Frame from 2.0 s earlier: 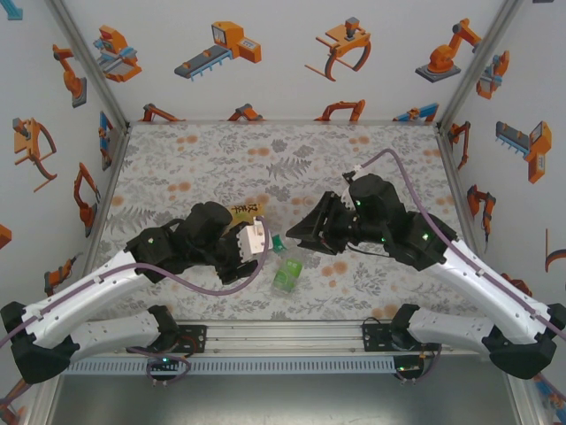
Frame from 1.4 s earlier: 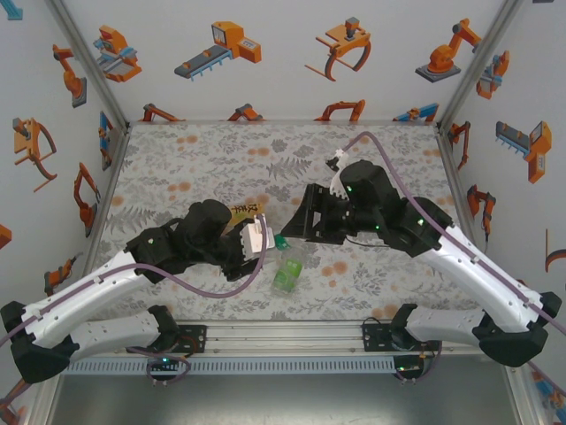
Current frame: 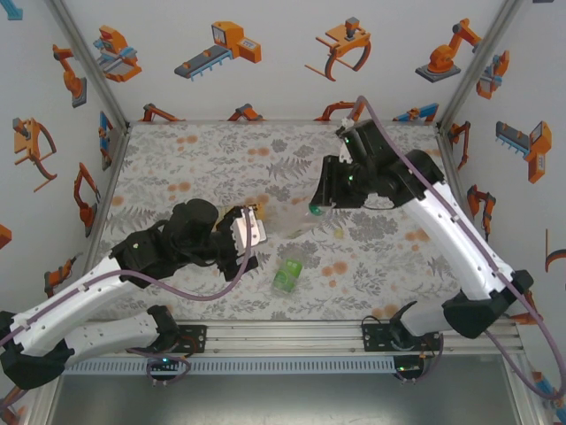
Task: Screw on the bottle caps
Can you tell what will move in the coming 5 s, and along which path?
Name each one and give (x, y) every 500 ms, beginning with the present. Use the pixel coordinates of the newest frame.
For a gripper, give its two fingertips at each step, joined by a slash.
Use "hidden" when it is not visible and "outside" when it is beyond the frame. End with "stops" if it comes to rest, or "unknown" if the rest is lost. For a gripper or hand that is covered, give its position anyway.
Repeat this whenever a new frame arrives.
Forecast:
clear bottle with teal label: (298, 218) (337, 182) (361, 163) (369, 162) stops
robot's left gripper: (259, 230)/(267, 258) (251, 229)/(264, 253) (247, 228)/(262, 250) (250, 229)/(265, 250) (251, 230)/(266, 251) (251, 229)/(268, 248) (257, 228)/(278, 239) (275, 243)/(298, 254) (286, 255)/(309, 266) (284, 264)/(305, 273) (289, 264)/(305, 270)
robot's right gripper: (316, 185)/(330, 187) (340, 149)/(354, 148) (364, 135)/(377, 135) (369, 136)/(382, 136) (368, 134)/(384, 134) (373, 128)/(390, 128) (384, 147)/(403, 148) (387, 181)/(406, 184) (386, 198)/(405, 201) (384, 205)/(403, 208) (384, 205)/(403, 208)

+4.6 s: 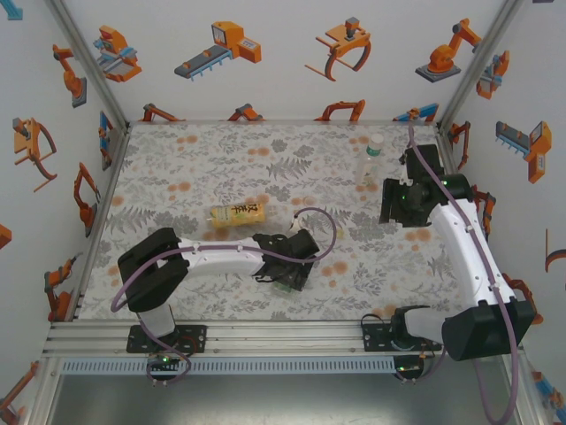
bottle with lime green label: (289, 271) (290, 270) (290, 254) (271, 229) (251, 235) (240, 237) (240, 237) (244, 237) stops
robot's left gripper: (286, 263)/(305, 272) (290, 264)/(305, 270) (292, 254)/(307, 261) (267, 220)/(283, 226) (246, 231)/(258, 243) (238, 232)/(249, 246) (238, 231)/(249, 245) stops
robot's right gripper: (384, 205)/(403, 208) (384, 205)/(403, 208) (383, 200)/(401, 204) (372, 202)/(390, 206) (343, 199)/(360, 201) (312, 185)/(329, 186) (305, 182)/(320, 181) (302, 185)/(317, 184) (301, 189)/(314, 189) stops

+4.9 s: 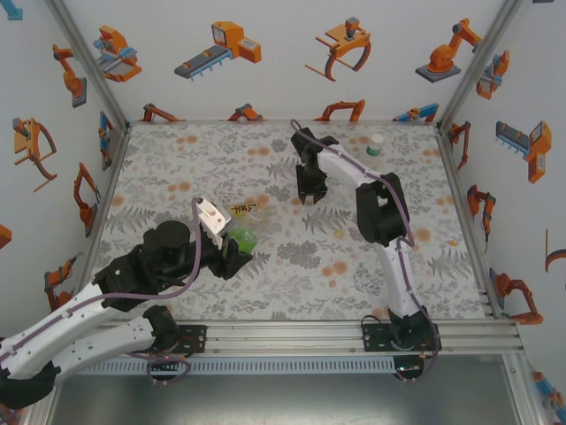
white bottle cap: (309, 201) (312, 217) (309, 247) (304, 268) stops
robot's right gripper: (303, 190)/(313, 190) (306, 207)/(315, 206) (301, 235)/(311, 234) (297, 255)/(307, 254) (295, 254)/(308, 253) (292, 248)/(305, 247) (291, 249)/(303, 248) (292, 251)/(305, 249) stops

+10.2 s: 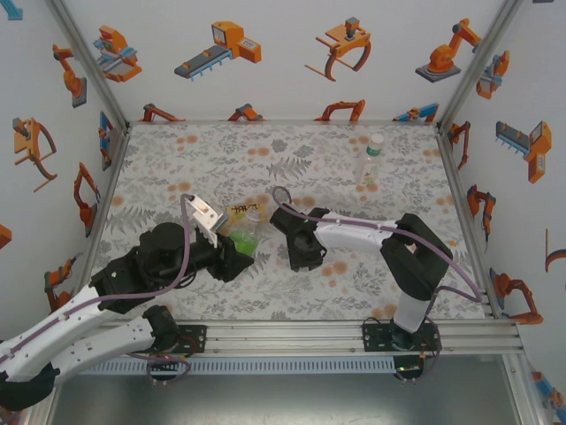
white bottle cap: (303, 269) (303, 268) (302, 268) (302, 267) (302, 267) (302, 267) (302, 267) (302, 267) (302, 267) (302, 267) (302, 258)
robot's right gripper: (295, 256)/(307, 255) (294, 255)/(300, 255) (294, 250)/(300, 253) (307, 245)/(317, 249) (290, 243)/(303, 243) (291, 250)/(303, 249) (294, 255)/(306, 254) (294, 255)/(307, 254) (294, 255)/(306, 253) (294, 254)/(305, 252) (293, 240)/(304, 238)

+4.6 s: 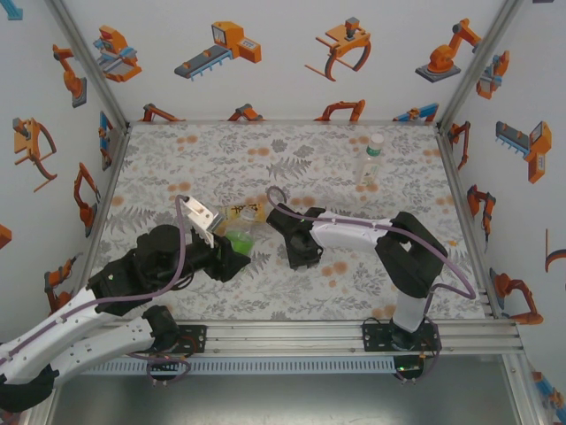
bottle with lime green label: (241, 237) (249, 245) (257, 254) (263, 267) (263, 275) stops
white bottle cap: (302, 267) (302, 255) (303, 246) (303, 250) (299, 259) (294, 261) (291, 262) (290, 263) stops
robot's left gripper: (236, 234)/(249, 244) (245, 239)/(256, 251) (258, 248)/(266, 264) (266, 260)/(268, 280) (269, 268)/(268, 289) (266, 268)/(265, 289) stops
robot's right gripper: (294, 254)/(304, 252) (293, 235)/(303, 233) (295, 229)/(303, 222) (298, 247)/(299, 234) (296, 258)/(294, 243) (291, 262)/(289, 247) (286, 263)/(283, 248) (286, 263)/(283, 248) (285, 263)/(282, 248) stops

